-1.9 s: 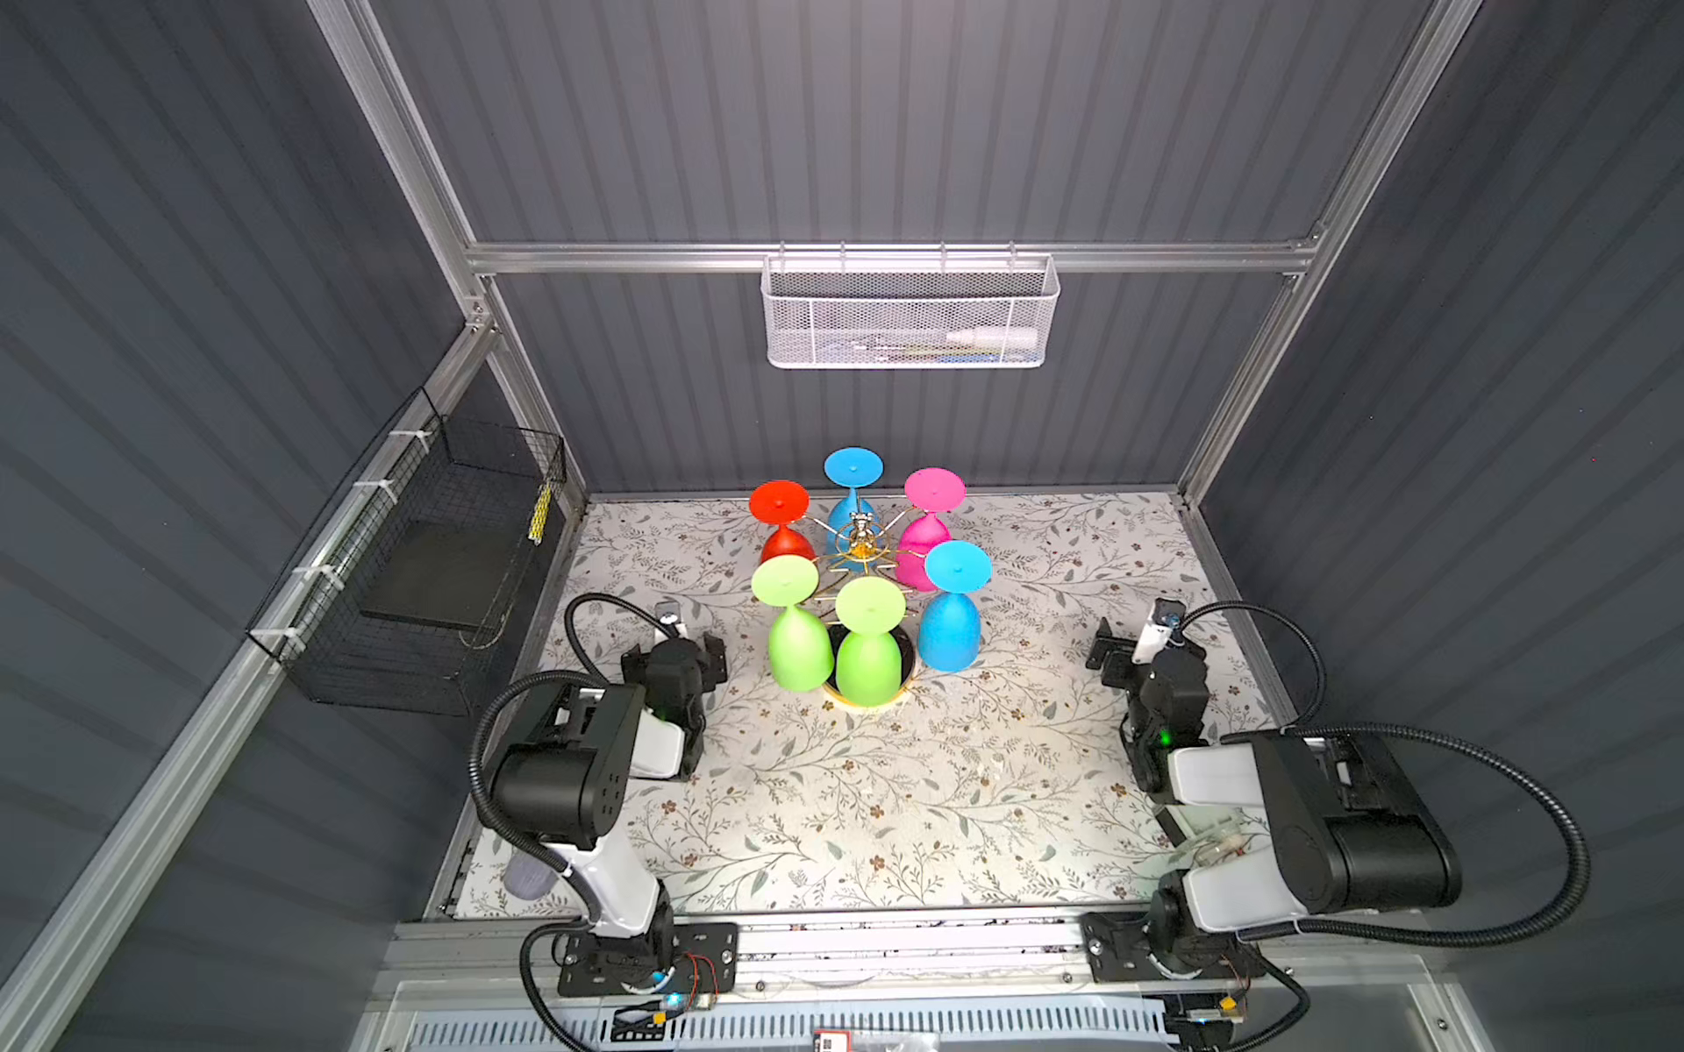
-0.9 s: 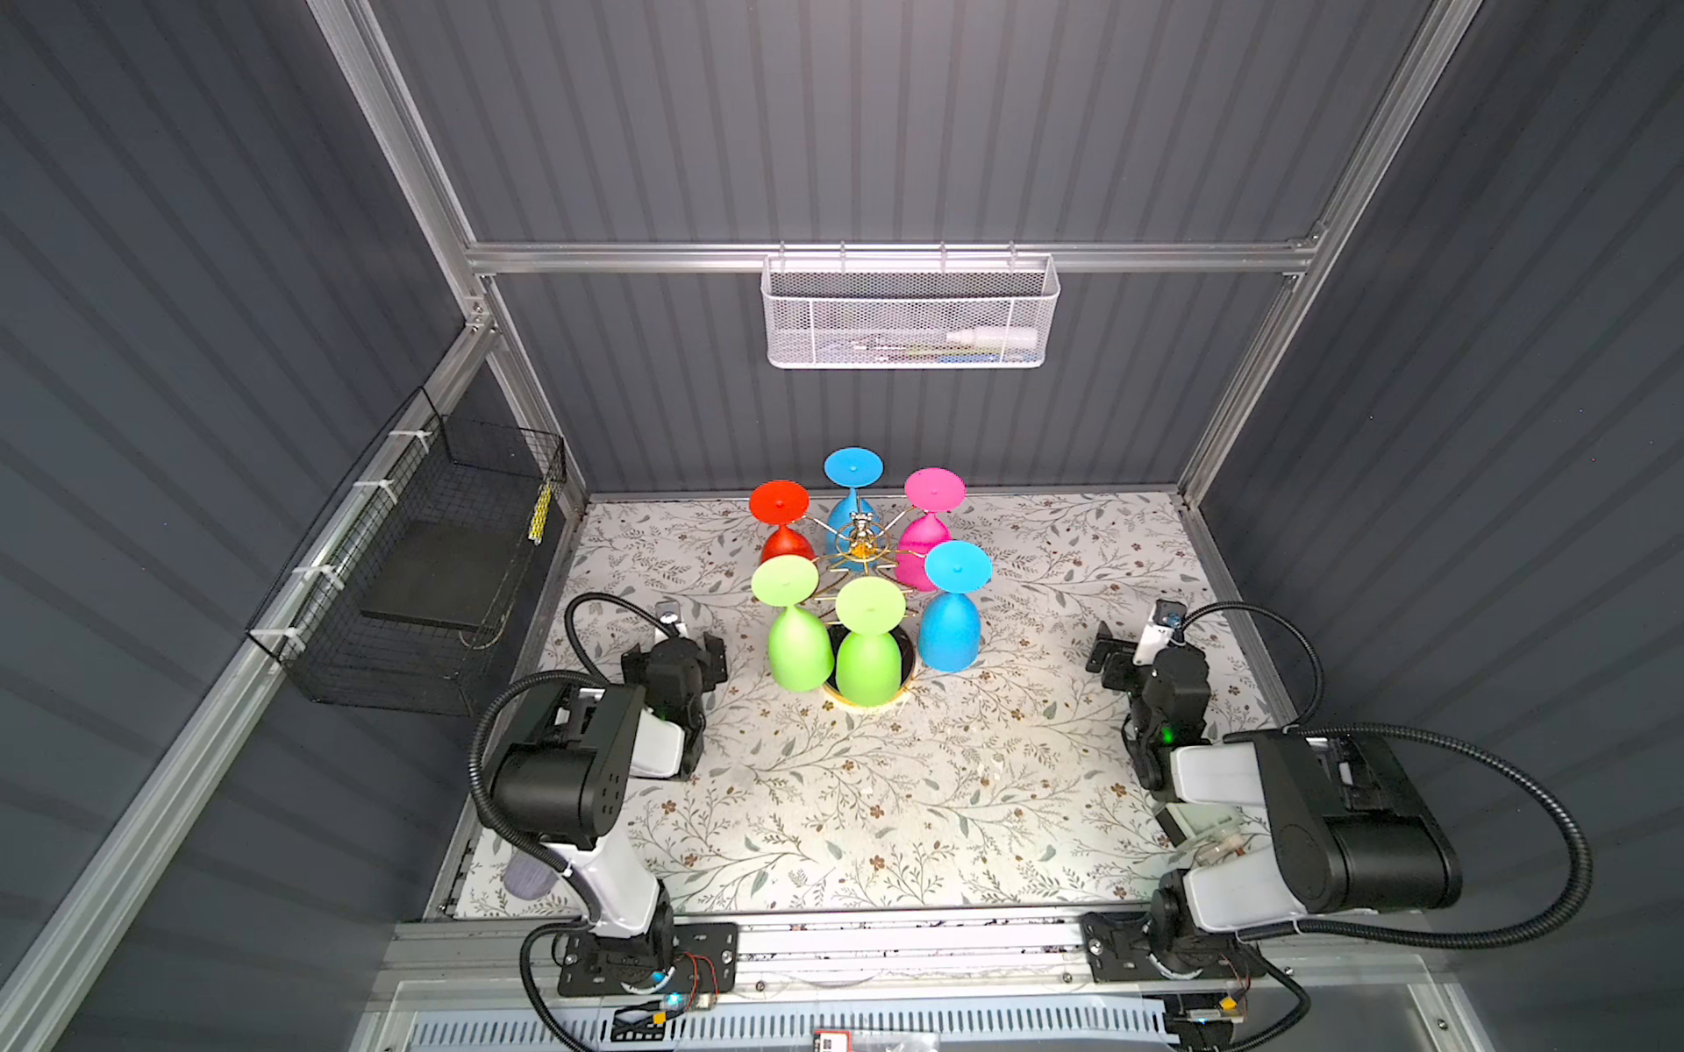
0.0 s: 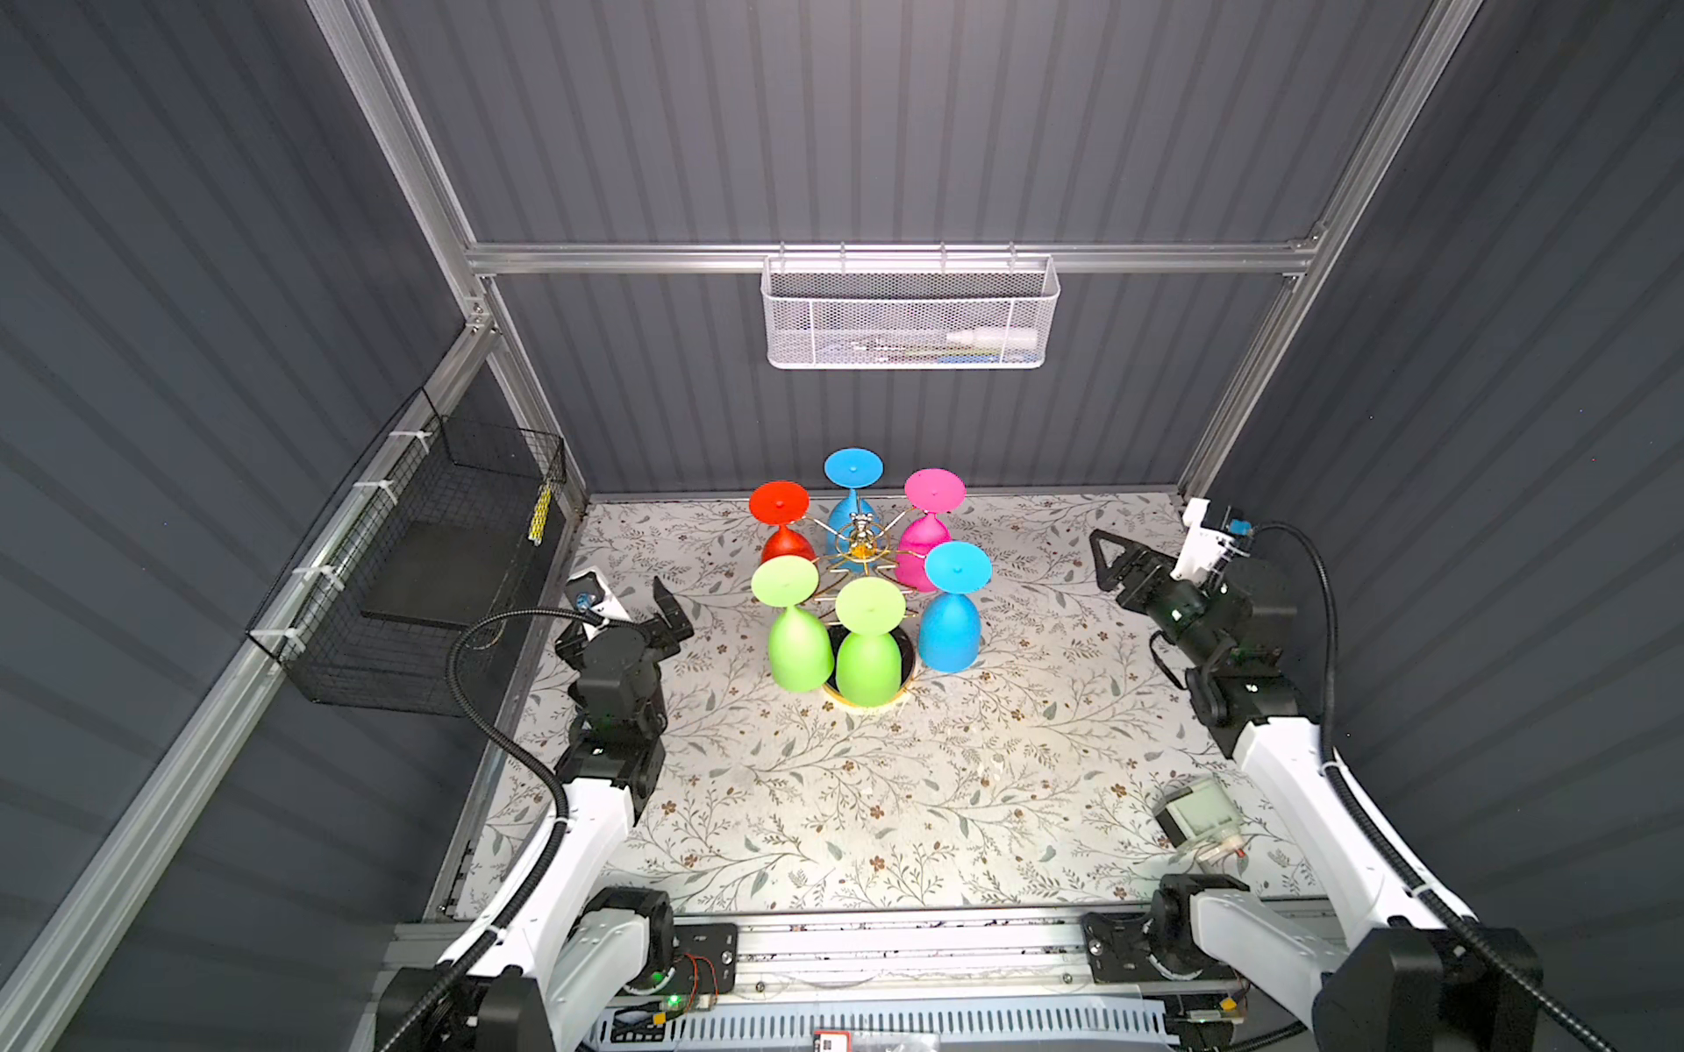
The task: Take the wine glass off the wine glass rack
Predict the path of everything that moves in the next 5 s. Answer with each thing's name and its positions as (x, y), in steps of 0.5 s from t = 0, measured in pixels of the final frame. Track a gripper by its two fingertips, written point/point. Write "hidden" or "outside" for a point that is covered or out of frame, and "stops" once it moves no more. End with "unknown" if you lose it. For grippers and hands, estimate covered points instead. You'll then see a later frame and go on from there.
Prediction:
blue wine glass: (952, 608) (952, 608) (952, 608) (952, 608) (952, 584) (947, 577) (938, 580) (927, 578) stops
robot's left gripper: (588, 610)/(659, 581) (626, 573)/(698, 559) (624, 574)/(697, 560) (624, 575)/(697, 561) (622, 575)/(695, 561) (617, 575)/(690, 559) stops
robot's right gripper: (1094, 532)/(1128, 546) (1042, 541)/(1058, 553) (987, 555)/(997, 566) (977, 563)/(981, 569) (977, 560)/(978, 561) (980, 547)/(981, 548) (968, 547)/(968, 548) (948, 545)/(948, 546) (940, 547)/(941, 549) stops

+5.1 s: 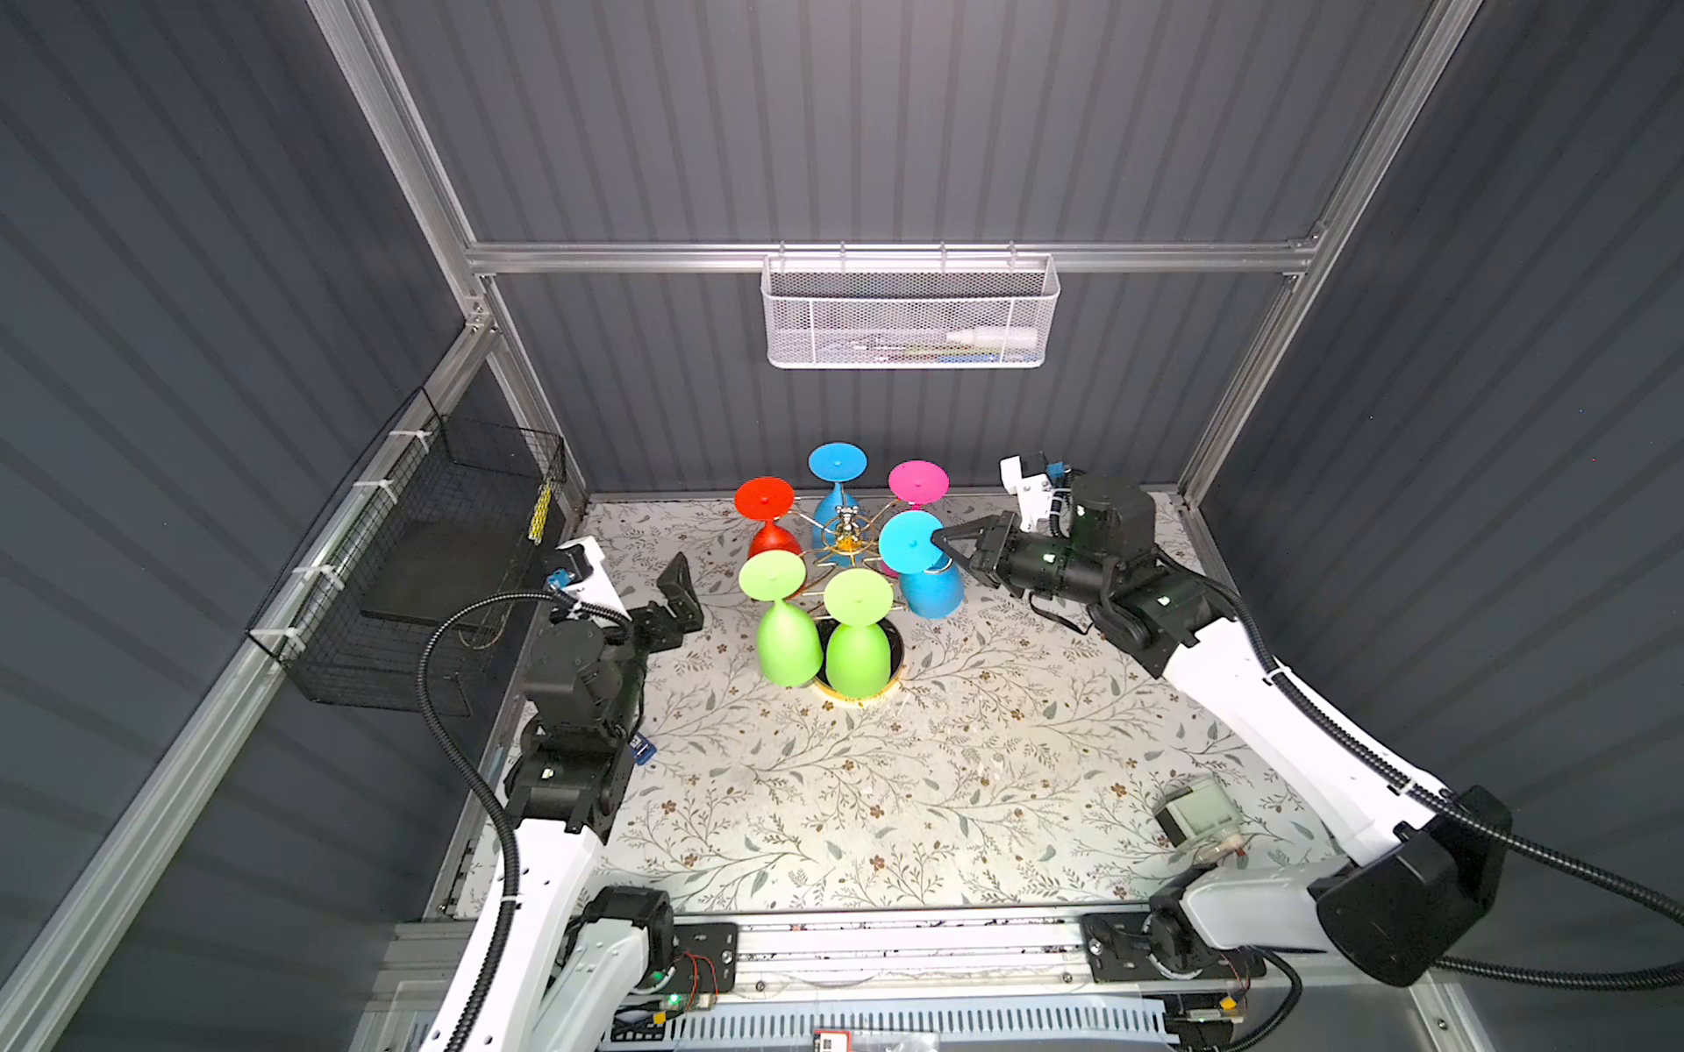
blue wine glass: (924, 565) (918, 567) (922, 576) (925, 583) (917, 584) (918, 579) (930, 585) (970, 595) (1036, 550) (1042, 494) (998, 482)
robot's left gripper: (608, 575)/(682, 558) (606, 575)/(680, 557) (603, 575)/(678, 557) (603, 576)/(677, 556) (604, 576)/(678, 556) (605, 575)/(678, 555) (605, 575)/(678, 555) (601, 568)/(675, 546) (673, 502)/(725, 500) (847, 475)/(869, 487) (937, 484)/(951, 501)
robot's right gripper: (933, 537)/(934, 538) (921, 539)/(923, 540) (930, 550)/(931, 551) (933, 555)/(934, 556) (923, 556)/(924, 557) (928, 554)/(930, 555) (944, 557)/(945, 558) (976, 577)/(977, 578) (1065, 546)/(1066, 547) (1061, 496)/(1063, 496) (1020, 485)/(1021, 484)

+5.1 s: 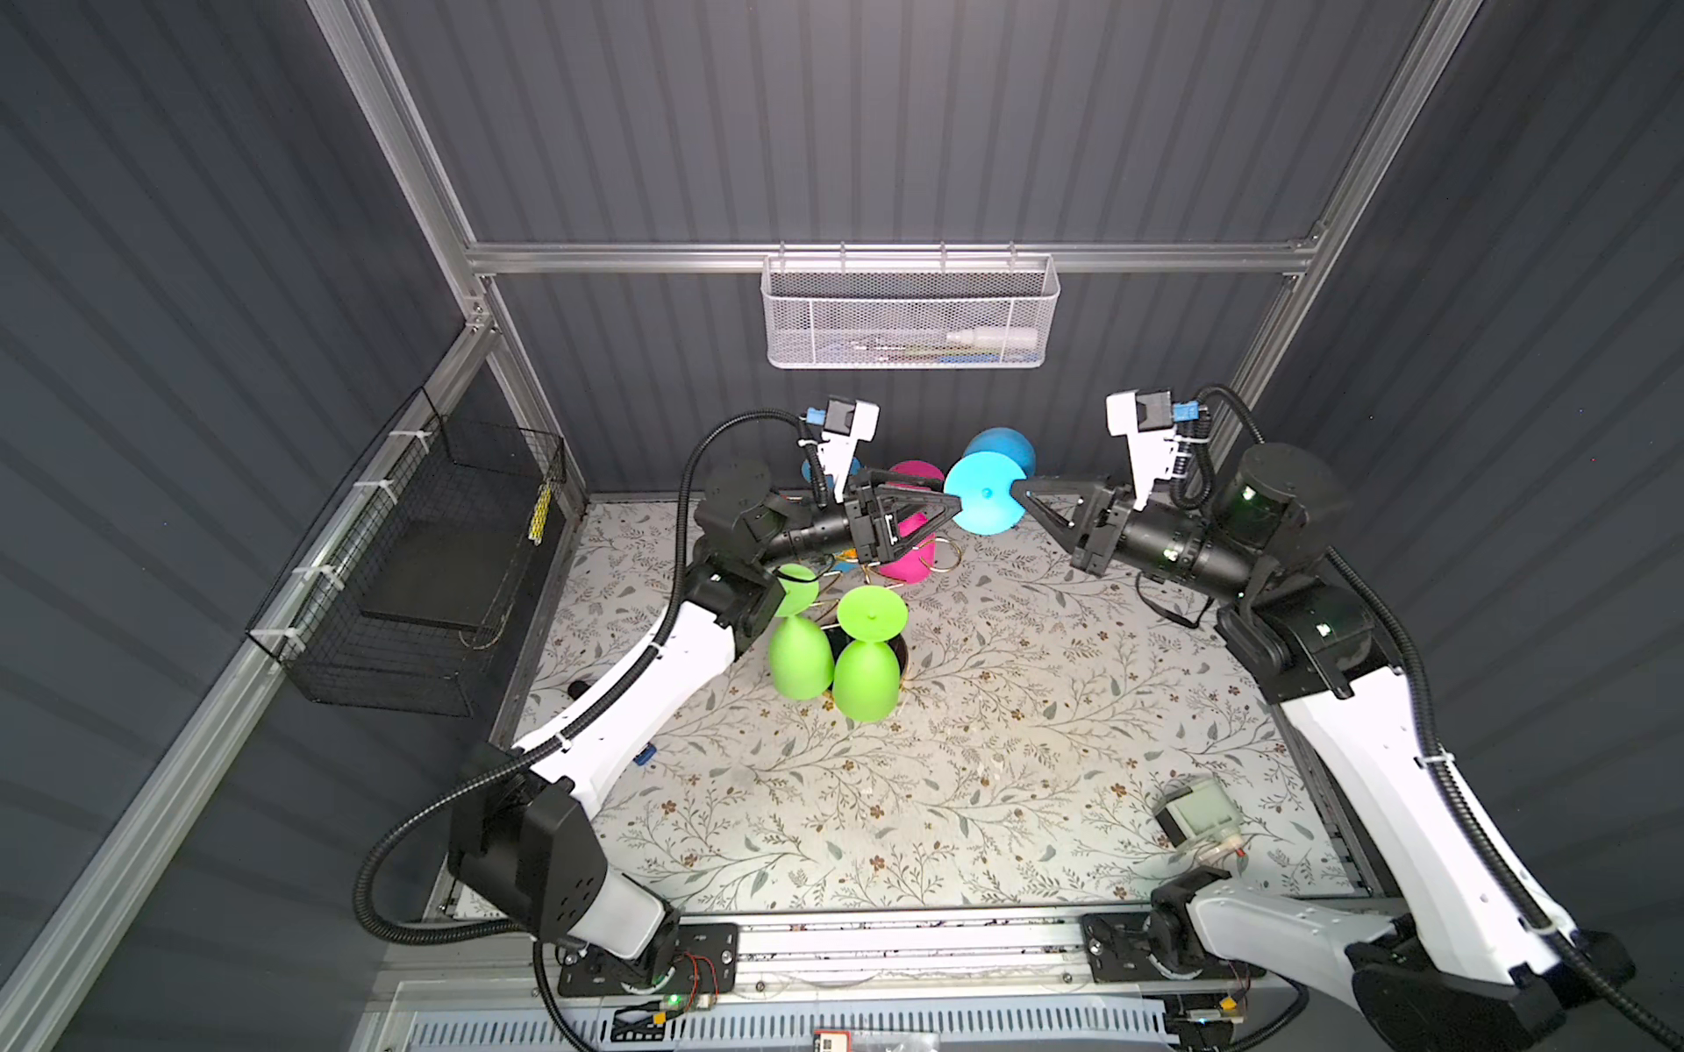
blue wine glass: (992, 481) (981, 487) (981, 474) (980, 470) (978, 476) (978, 480) (998, 494) (1023, 512) (1048, 530) (1045, 541) (1032, 557)
robot's left gripper: (944, 486)/(957, 503) (965, 486)/(968, 492) (969, 478)/(970, 479) (961, 461)/(961, 461) (963, 464)/(963, 464) (964, 463)/(964, 463) (962, 456)/(962, 455) (954, 454)/(958, 452) (898, 439)/(932, 463) (950, 466)/(977, 519) (975, 471)/(993, 520)
robot's right gripper: (1012, 487)/(1014, 486) (1001, 490)/(1002, 489) (999, 501)/(1020, 488) (1016, 545)/(1078, 504) (978, 532)/(1037, 472) (947, 509)/(1002, 448) (943, 499)/(987, 447) (966, 508)/(1012, 466) (1010, 567)/(1056, 538) (1014, 584)/(1059, 560) (1003, 593)/(1047, 571)

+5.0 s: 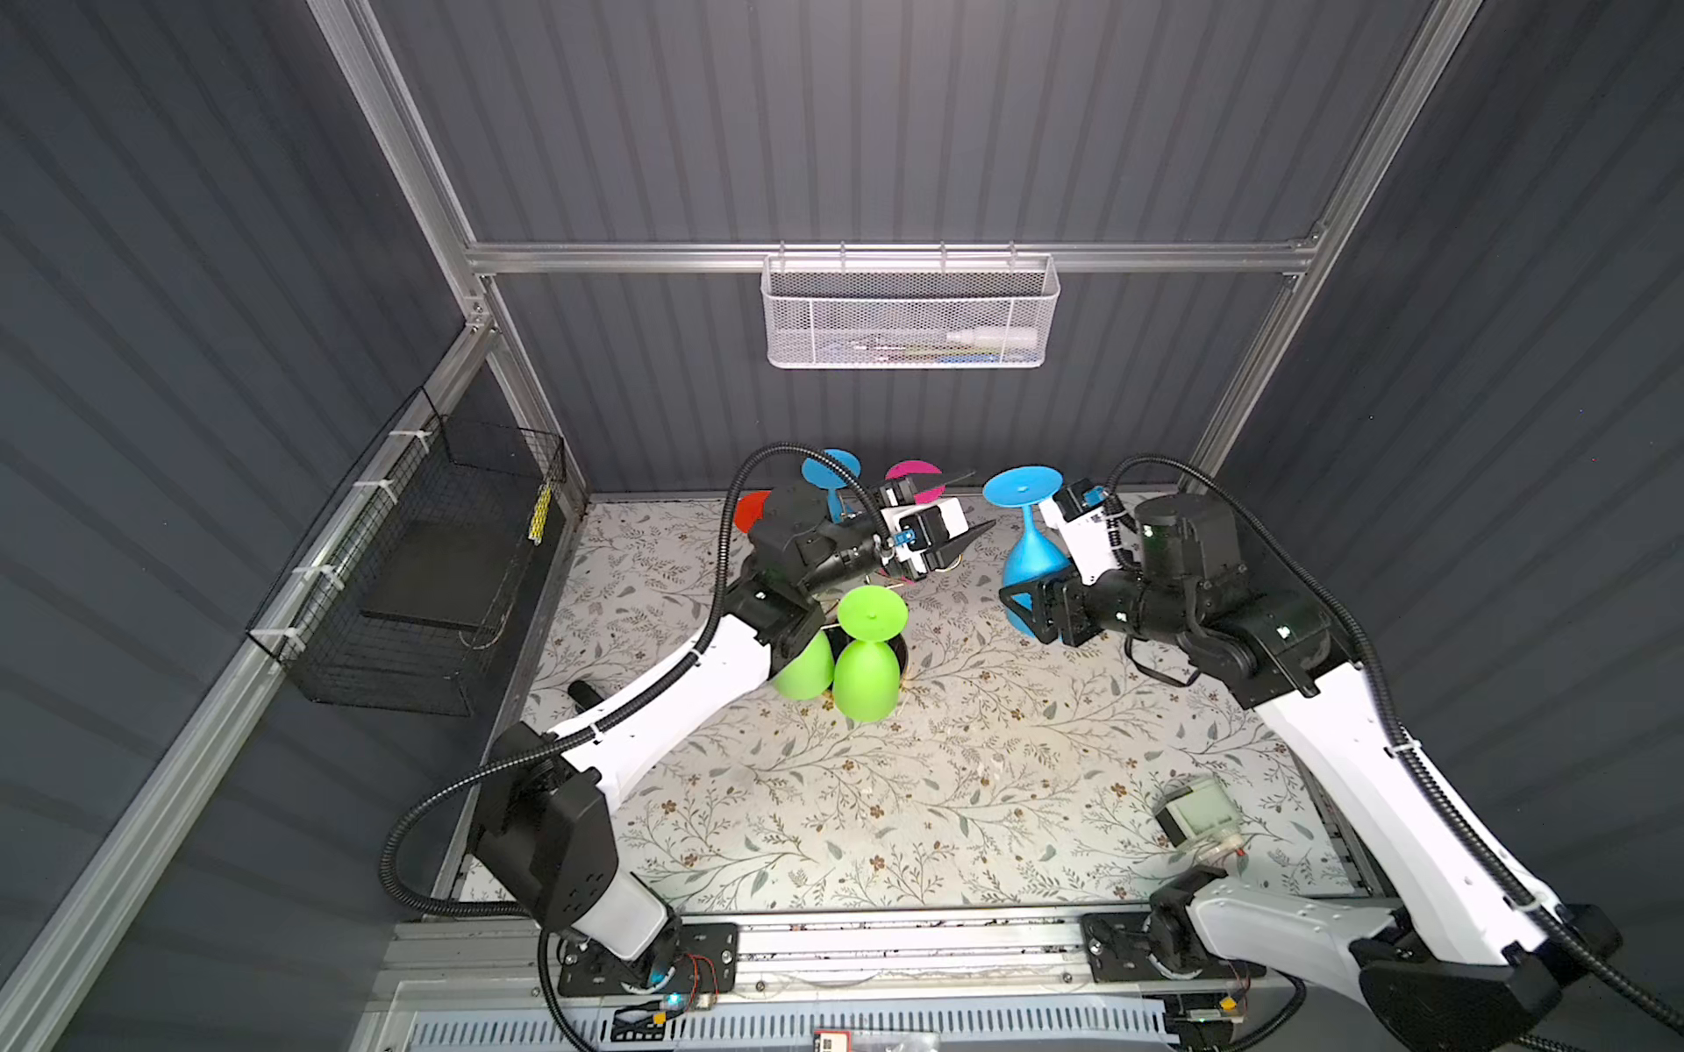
blue wine glass: (1031, 558) (1021, 573) (1021, 576) (1010, 544) (1000, 513) (1000, 514) (1000, 515) (1007, 507) (1023, 486) (1075, 470) (1045, 489)
robot's left gripper: (976, 473)/(994, 521) (988, 480)/(1001, 518) (997, 503)/(998, 507) (973, 490)/(974, 493) (907, 477)/(910, 478) (901, 480)/(904, 481) (907, 484)/(909, 485) (904, 482)/(906, 483) (867, 466)/(917, 485) (771, 469)/(844, 483) (694, 496)/(783, 506)
robot's right gripper: (1003, 595)/(1046, 572) (994, 607)/(1035, 585) (990, 610)/(1031, 588) (995, 593)/(1049, 561) (1080, 548)/(1108, 524) (1079, 531)/(1095, 524) (1045, 527)/(1057, 526) (1036, 517)/(1037, 517) (1059, 496)/(1060, 495) (1129, 467)/(1132, 467) (1082, 476)/(1085, 476)

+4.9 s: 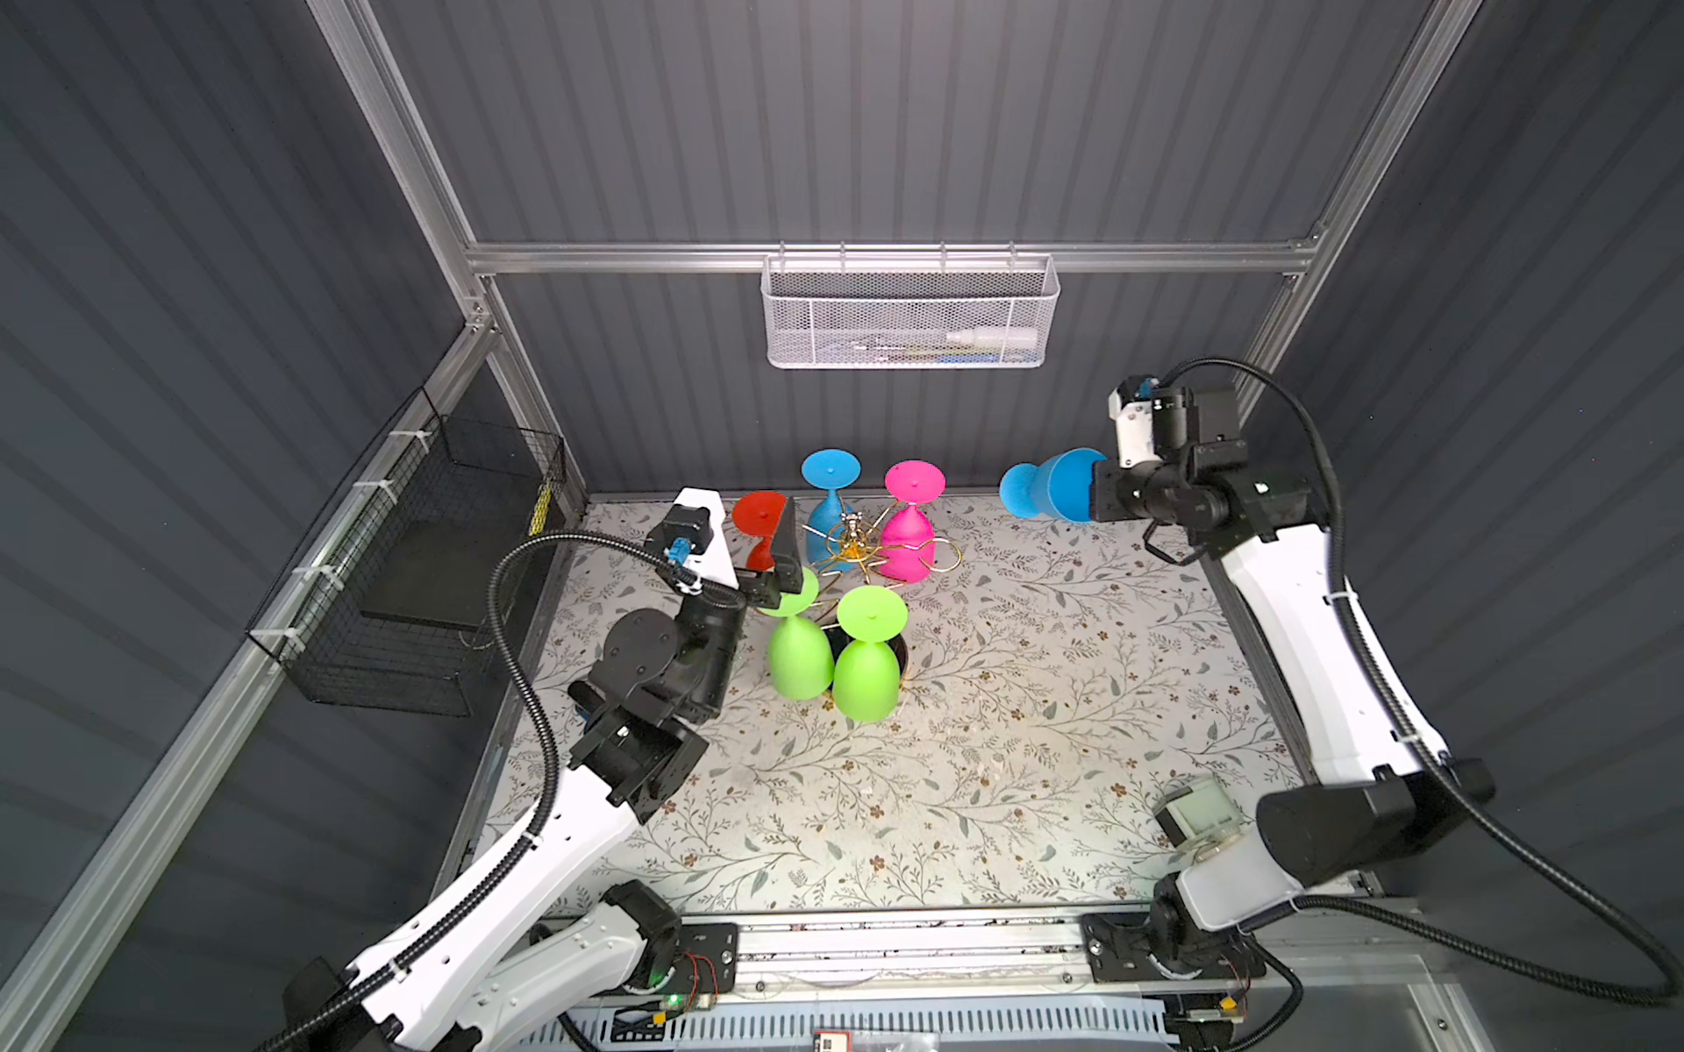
blue wine glass: (1058, 487) (995, 500) (984, 531) (981, 544) (978, 554) stops
robot's left gripper: (704, 491)/(791, 501) (654, 514)/(749, 521) (638, 530)/(734, 534) (643, 531)/(738, 536) (641, 533)/(736, 536) (636, 535)/(731, 535) (636, 537)/(732, 537) (662, 536)/(748, 536) (643, 538)/(730, 531) stops
robot's right gripper: (1096, 482)/(1100, 482) (1025, 488)/(1028, 487) (1007, 516)/(1010, 516) (1004, 529)/(1007, 528) (995, 532)/(1004, 529) (989, 528)/(1012, 525) (1019, 503)/(1045, 508) (1019, 592)/(1037, 596) (941, 614)/(951, 620) (905, 608)/(917, 614) (889, 611)/(899, 616)

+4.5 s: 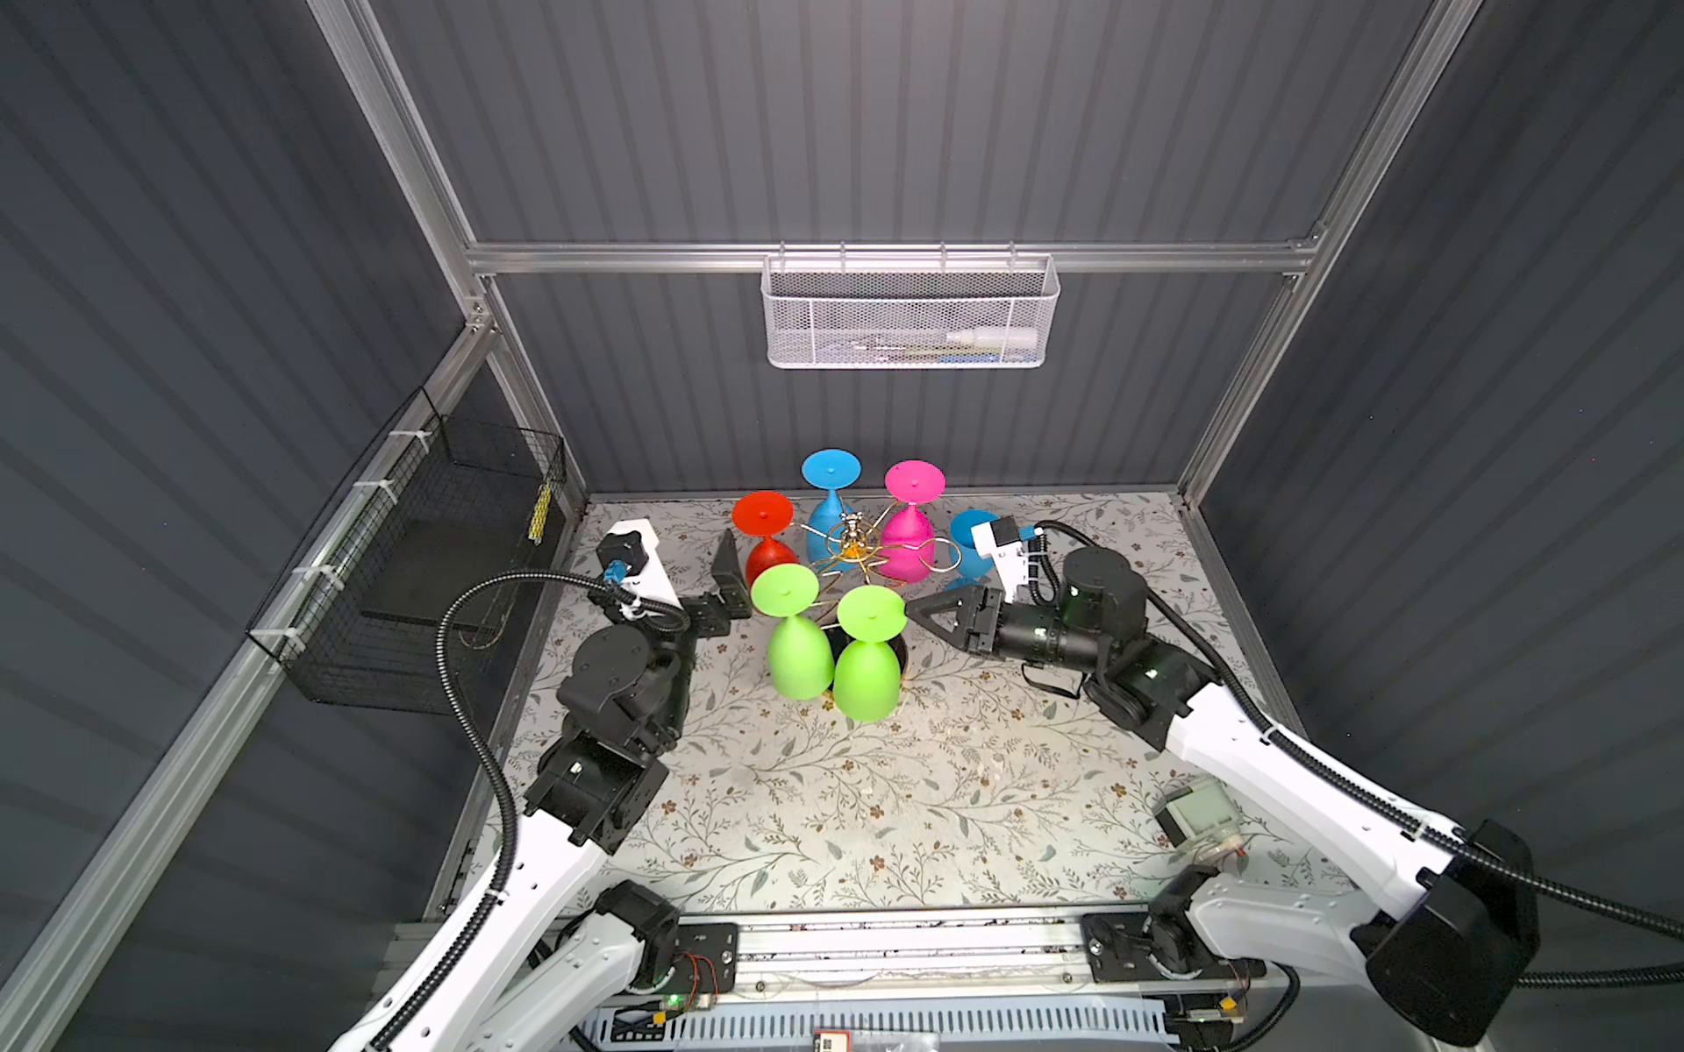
green wine glass: (868, 655) (869, 645) (870, 635) (871, 629) (866, 615) (860, 613) (860, 605) (853, 601) (849, 602) (849, 623) (861, 638)
robot's right gripper: (905, 608)/(917, 614) (889, 611)/(899, 616) (889, 605)/(890, 605) (888, 604)/(890, 605) (887, 589)/(887, 590) (878, 584)/(879, 585) (876, 574)/(877, 575) (871, 566)/(872, 567) (859, 571)/(860, 572) (859, 592)/(860, 593) (871, 611)/(872, 612)

